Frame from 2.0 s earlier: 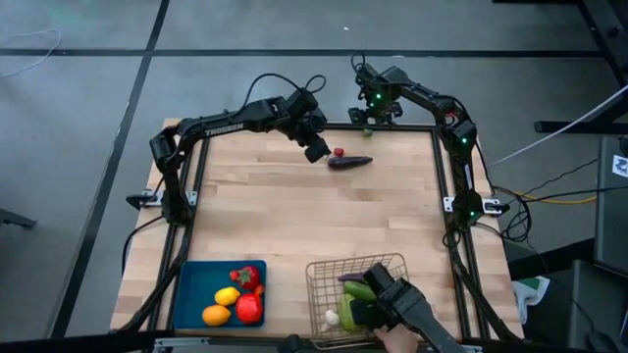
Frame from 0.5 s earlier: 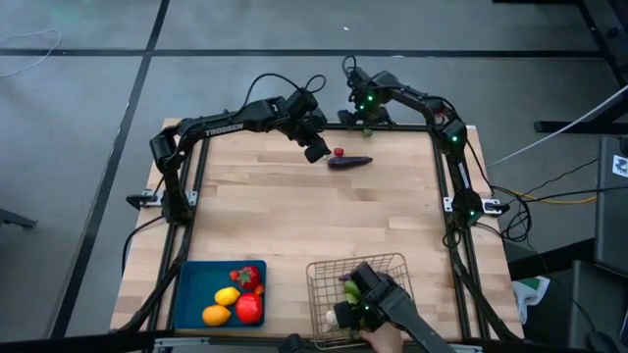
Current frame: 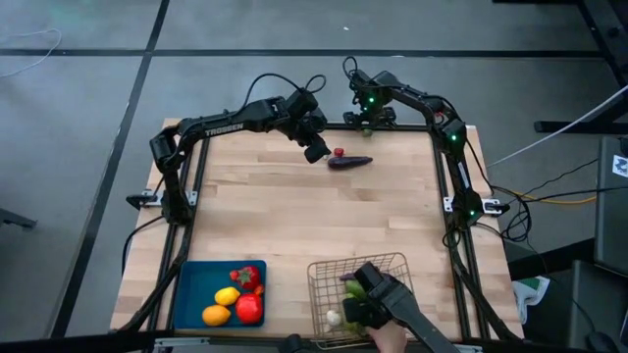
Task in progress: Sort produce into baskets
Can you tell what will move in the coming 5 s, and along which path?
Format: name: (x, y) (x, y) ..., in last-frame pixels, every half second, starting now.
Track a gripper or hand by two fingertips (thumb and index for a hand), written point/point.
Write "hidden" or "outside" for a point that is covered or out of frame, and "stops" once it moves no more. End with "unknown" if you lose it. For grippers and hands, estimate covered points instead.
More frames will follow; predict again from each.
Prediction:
wire basket: (361, 298) (365, 298) (367, 298) (366, 298) (366, 298) (366, 298) (368, 298) (371, 297) (375, 299) stops
long purple eggplant: (365, 277) (368, 277) (370, 277) (370, 277) (370, 277) (370, 277) (371, 277) (373, 276) (376, 278) stops
green cucumber: (371, 293) (374, 293) (377, 293) (377, 293) (377, 293) (377, 293) (378, 292) (379, 291) stops
light green ribbed gourd: (353, 313) (356, 313) (358, 313) (358, 313) (358, 313) (358, 313) (359, 312) (362, 311) stops
white garlic bulb: (334, 319) (337, 319) (339, 319) (339, 319) (339, 319) (339, 319) (341, 319) (343, 319) (346, 321) stops
human hand: (368, 329)/(386, 320) (372, 329)/(390, 319) (374, 329)/(391, 320) (377, 329)/(392, 320) (375, 329)/(392, 320) (374, 328)/(392, 320) (377, 327)/(394, 318) (379, 326)/(397, 317) (383, 328)/(400, 318) stops
robot's right gripper: (358, 132)/(370, 131) (363, 132)/(375, 131) (366, 133)/(377, 132) (370, 133)/(374, 132) (370, 132)/(373, 132) (367, 133)/(376, 131) (369, 131)/(378, 130) (370, 131)/(379, 129) (376, 135)/(385, 133) stops

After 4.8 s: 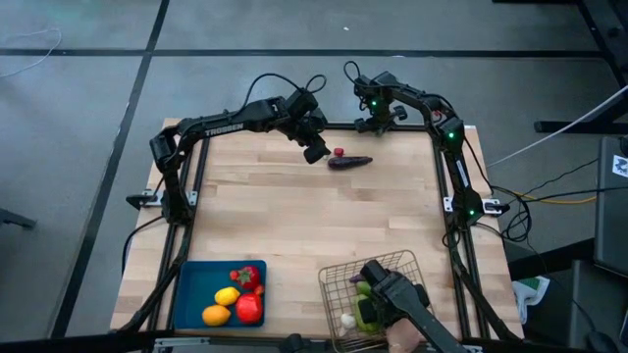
robot's left gripper: (325, 145)/(330, 154) (325, 145)/(330, 154) (321, 143)/(326, 153) (310, 138)/(313, 149) (294, 128)/(298, 139) (297, 139)/(300, 150) (307, 161)/(308, 174) (308, 168)/(309, 181) (308, 167)/(309, 180) (304, 160)/(306, 173) (296, 149)/(298, 163)
robot's right gripper: (379, 134)/(383, 133) (376, 135)/(379, 134) (357, 133)/(359, 133) (344, 141)/(346, 139) (334, 174)/(335, 171) (343, 241)/(342, 237) (371, 282)/(370, 278) (373, 292)/(371, 285) (372, 288)/(367, 274) (357, 219)/(353, 205) (350, 160)/(351, 149)

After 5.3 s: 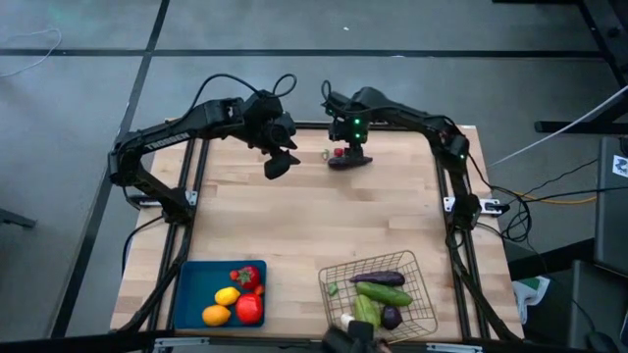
robot's left gripper: (296, 149)/(299, 162) (296, 149)/(299, 162) (296, 149)/(299, 162) (296, 149)/(299, 162) (296, 149)/(299, 162) (295, 151)/(297, 164) (298, 159)/(299, 173) (319, 218)/(319, 232) (333, 260)/(333, 275) (330, 261)/(331, 276) (328, 266)/(328, 270)
robot's right gripper: (351, 159)/(352, 149) (356, 159)/(357, 149) (359, 164)/(358, 154) (355, 165)/(353, 154) (363, 168)/(363, 157) (358, 170)/(357, 159) (373, 174)/(373, 164) (374, 172)/(374, 161) (372, 168)/(371, 156) stops

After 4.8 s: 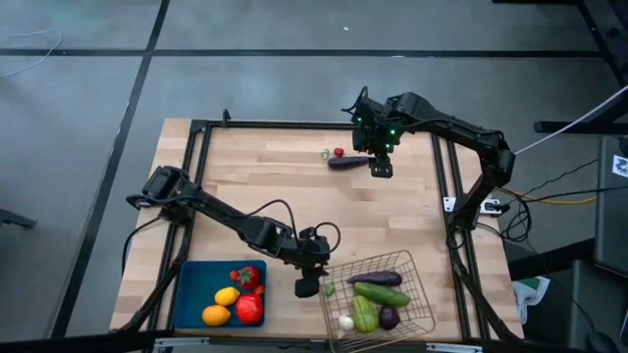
small green pepper: (329, 289) (316, 274) (305, 263) hidden hidden hidden hidden hidden hidden hidden hidden
wire basket: (375, 300) (356, 291) (341, 282) (332, 275) (322, 272) (312, 269) stops
long purple eggplant: (349, 162) (349, 162) (349, 162) (349, 162) (349, 162) (349, 162) (346, 157) (343, 153) (341, 164) (339, 199) (338, 234)
long purple eggplant: (376, 278) (362, 273) (350, 265) (341, 259) (332, 256) (324, 253) stops
green cucumber: (381, 294) (365, 286) (352, 278) (343, 272) (334, 269) (325, 267) stops
light green ribbed gourd: (364, 314) (341, 301) (324, 290) (315, 285) (306, 282) (297, 279) stops
white garlic bulb: (345, 324) (322, 306) (305, 294) (297, 289) (288, 286) (279, 283) stops
round purple vegetable: (389, 318) (366, 309) (349, 299) (340, 293) (332, 291) (323, 288) stops
human hand: outside outside (417, 344)/(423, 328) (418, 341)/(425, 325) (412, 344)/(419, 330) (406, 348)/(413, 335) (407, 350)/(415, 340) (409, 351)/(418, 344) (409, 351)/(419, 347) outside outside
robot's left gripper: (327, 265)/(328, 274) (317, 256)/(317, 257) (299, 242)/(299, 245) (294, 241)/(294, 244) (277, 235)/(277, 238) (273, 233)/(273, 235) (273, 233)/(273, 235) (274, 231)/(274, 235) (279, 225)/(281, 237) stops
robot's right gripper: (370, 167)/(370, 155) (371, 154)/(370, 141) (370, 137)/(371, 127) (376, 151)/(374, 141) (372, 152)/(370, 142) (366, 166)/(364, 157) (363, 167)/(361, 158) (366, 159)/(366, 157) (359, 163)/(359, 161) (363, 196)/(361, 194) (364, 218)/(362, 216)

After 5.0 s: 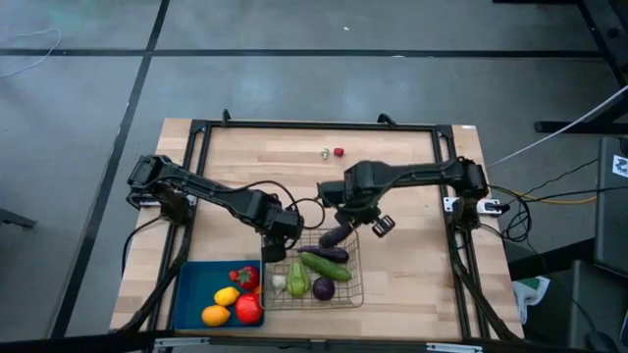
long purple eggplant: (338, 234) (326, 248) (316, 254) (314, 251) (313, 247) stops
human hand: outside outside outside outside (375, 351)/(381, 339) (376, 347)/(380, 334) (377, 343)/(377, 326) (374, 342)/(373, 326) (372, 344)/(371, 327) outside outside
robot's right gripper: (364, 218)/(362, 216) (350, 232)/(348, 230) (346, 235)/(337, 226) (352, 208)/(345, 197) (346, 162)/(345, 151) (353, 154)/(352, 144) (347, 155)/(346, 145) (342, 157)/(342, 148) (339, 158)/(339, 149) (343, 152)/(343, 148) (352, 160)/(352, 156)

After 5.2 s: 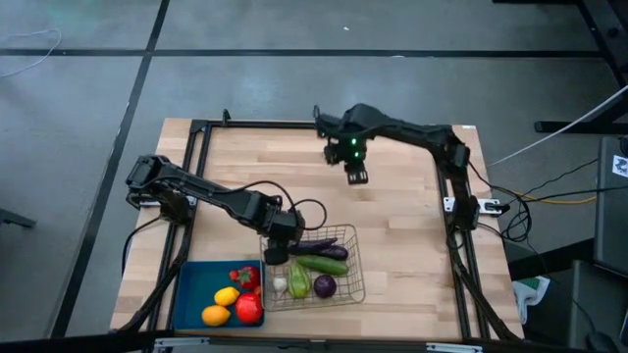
human hand: outside outside outside outside outside outside (366, 349)/(366, 334) (365, 346)/(362, 329) (356, 343)/(355, 327) (348, 340)/(348, 324) (344, 337)/(341, 318)
robot's left gripper: (284, 230)/(284, 239) (282, 231)/(282, 241) (276, 236)/(275, 247) (266, 229)/(266, 240) (248, 207)/(249, 217) (241, 184)/(242, 193) (238, 180)/(240, 189) (242, 180)/(244, 188) stops
robot's right gripper: (352, 173)/(351, 168) (344, 213)/(342, 208) (327, 251)/(324, 246) (326, 257)/(319, 245) (325, 237)/(317, 222) (324, 172)/(321, 157) (340, 134)/(339, 121) (329, 147)/(329, 136) (332, 154)/(330, 142) (331, 156)/(329, 145) (326, 156)/(324, 144)

